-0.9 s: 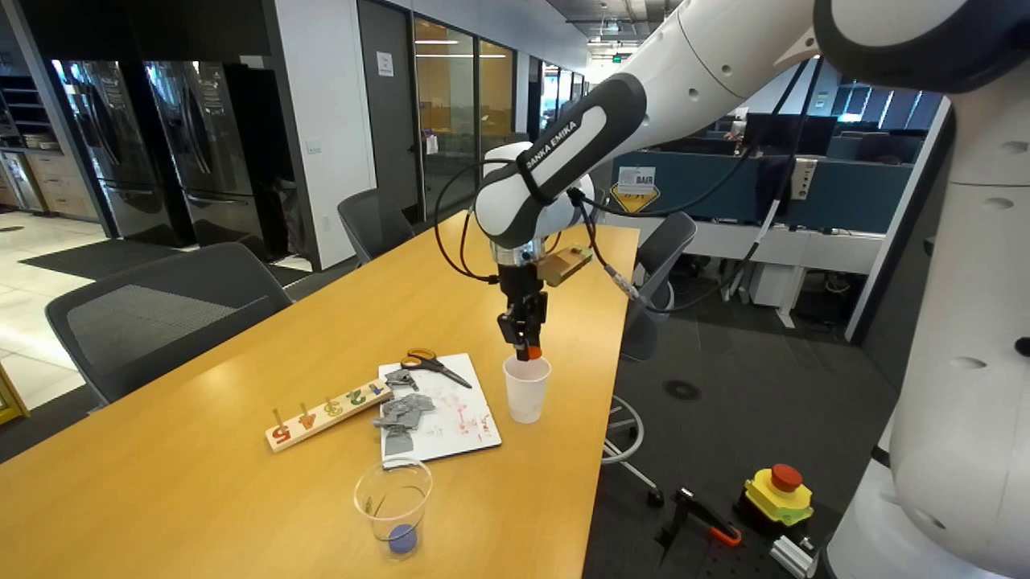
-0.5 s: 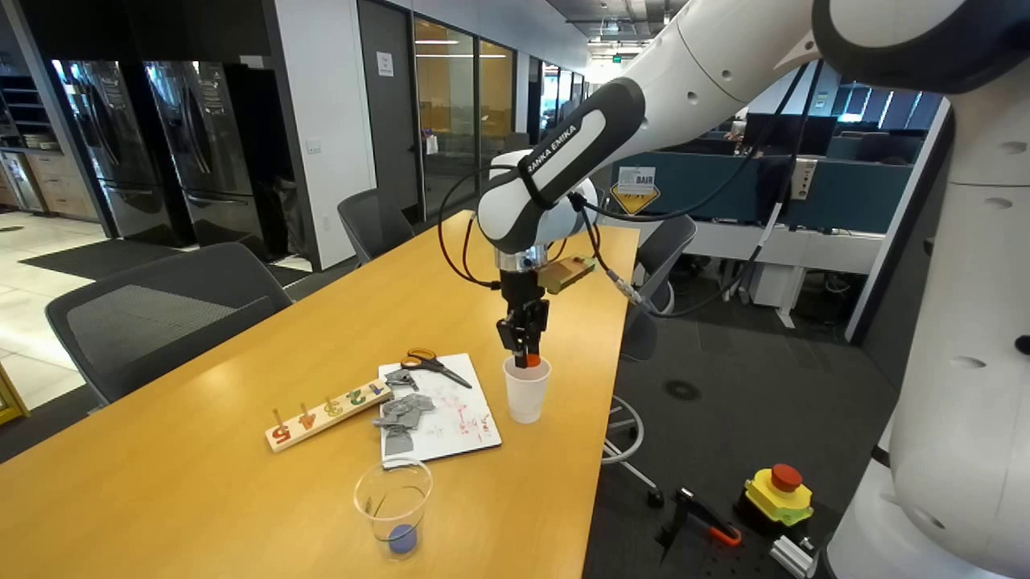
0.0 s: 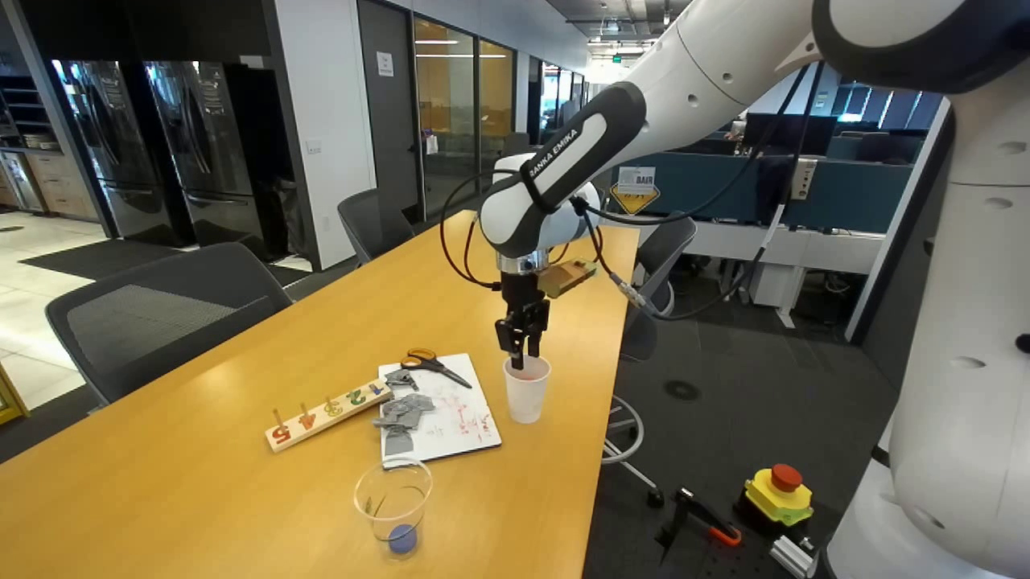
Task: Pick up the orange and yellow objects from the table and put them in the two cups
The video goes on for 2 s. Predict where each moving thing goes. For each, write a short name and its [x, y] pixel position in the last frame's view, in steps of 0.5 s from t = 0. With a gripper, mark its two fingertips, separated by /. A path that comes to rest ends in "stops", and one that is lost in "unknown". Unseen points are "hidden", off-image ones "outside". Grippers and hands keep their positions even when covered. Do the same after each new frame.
gripper: [534, 356]/[520, 367] [546, 340]/[519, 360] [592, 316]/[562, 339] [664, 271]/[634, 294] [718, 263]/[689, 284]

